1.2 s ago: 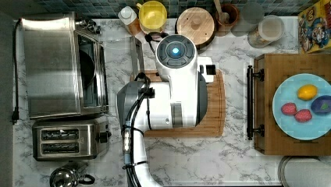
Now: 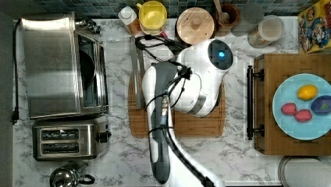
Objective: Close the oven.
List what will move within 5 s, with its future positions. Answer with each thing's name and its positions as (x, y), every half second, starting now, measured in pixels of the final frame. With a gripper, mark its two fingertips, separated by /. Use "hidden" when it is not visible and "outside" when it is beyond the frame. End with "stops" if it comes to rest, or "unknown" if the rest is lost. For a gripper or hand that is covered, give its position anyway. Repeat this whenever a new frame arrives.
glass toaster oven door: (124, 74) (124, 74) (124, 74) (124, 74) (124, 74) (124, 74) (124, 74) (124, 74) (123, 74) (119, 73) (110, 72)
gripper: (163, 74)/(159, 73) (167, 73)/(163, 73) (164, 73)/(160, 73) (156, 74)/(153, 74) (156, 81)/(153, 80) (150, 77)/(147, 77) (145, 76)/(143, 76) (144, 76)/(142, 76) (143, 75)/(140, 75) (140, 73)/(136, 73) (124, 70)/(120, 71)

